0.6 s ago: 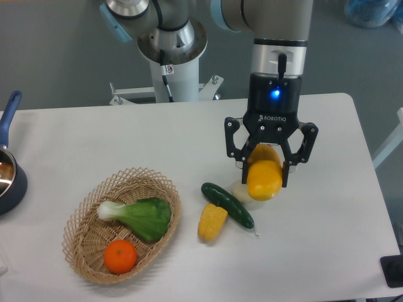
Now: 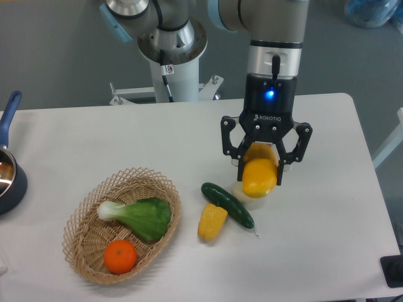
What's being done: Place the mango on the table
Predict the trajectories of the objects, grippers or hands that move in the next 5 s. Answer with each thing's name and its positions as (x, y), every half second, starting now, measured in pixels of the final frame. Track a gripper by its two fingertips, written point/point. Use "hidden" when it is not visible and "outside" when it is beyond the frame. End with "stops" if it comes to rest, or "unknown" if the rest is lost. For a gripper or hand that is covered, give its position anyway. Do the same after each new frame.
yellow mango: (259, 171) (259, 181) (258, 192) (269, 214) (289, 215) (306, 208) (317, 202) (307, 198) (298, 194) stops
gripper: (271, 185)/(245, 182) (268, 187)/(243, 184) (269, 204)/(246, 198) (279, 232)/(259, 224) (299, 225)/(282, 215) (319, 218)/(302, 208) (328, 212)/(313, 201) (313, 211)/(299, 201) (306, 204)/(293, 194) (303, 204)/(289, 193) (311, 206)/(287, 188)

